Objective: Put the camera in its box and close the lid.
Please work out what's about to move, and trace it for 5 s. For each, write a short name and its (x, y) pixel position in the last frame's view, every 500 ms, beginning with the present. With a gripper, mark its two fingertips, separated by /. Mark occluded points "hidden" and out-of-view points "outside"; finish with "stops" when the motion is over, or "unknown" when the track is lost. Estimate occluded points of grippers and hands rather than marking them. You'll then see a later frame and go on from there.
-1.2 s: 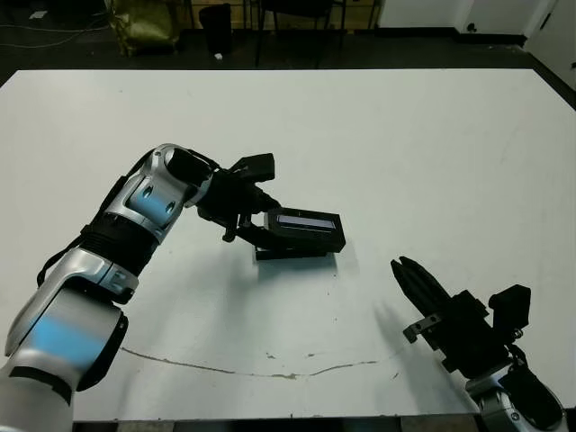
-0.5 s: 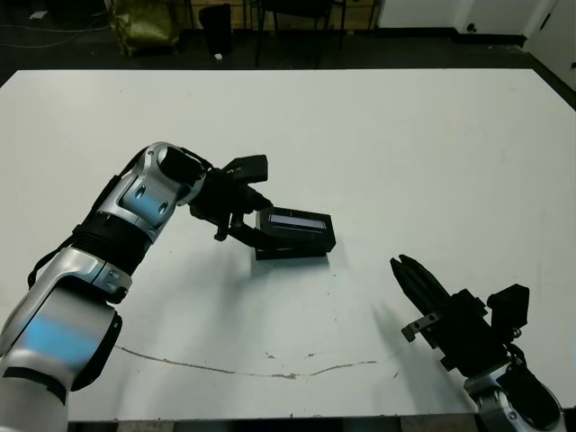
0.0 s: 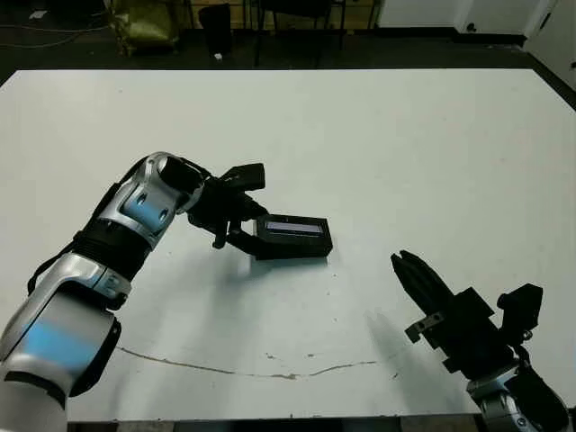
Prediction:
left gripper: (287, 252)/(281, 223) (275, 257)/(271, 224) (269, 260)/(265, 224) (268, 266)/(265, 223) (260, 281)/(265, 221) (241, 273)/(242, 219) (193, 235)/(168, 196) (238, 172)/(223, 165) (279, 196)/(271, 195) (278, 218)/(271, 218) (269, 223)/(263, 222)

